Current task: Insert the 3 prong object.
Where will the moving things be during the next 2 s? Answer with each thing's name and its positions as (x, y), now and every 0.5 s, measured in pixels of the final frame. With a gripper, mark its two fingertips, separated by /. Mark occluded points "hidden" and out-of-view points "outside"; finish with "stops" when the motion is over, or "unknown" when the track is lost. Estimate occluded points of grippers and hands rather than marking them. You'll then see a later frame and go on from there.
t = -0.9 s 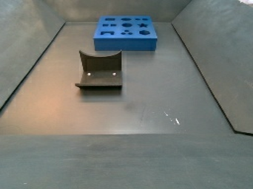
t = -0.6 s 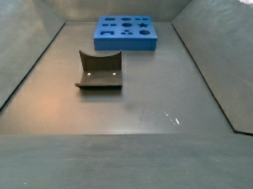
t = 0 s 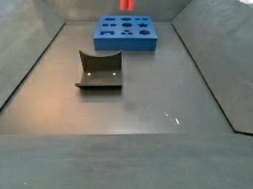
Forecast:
red three-prong peg: (127, 3) (127, 11) (128, 16) (128, 19) (128, 22)
robot gripper: outside (117, 6)/(134, 3) (119, 15)/(136, 11) (119, 19)/(135, 16) (119, 23)/(135, 20)

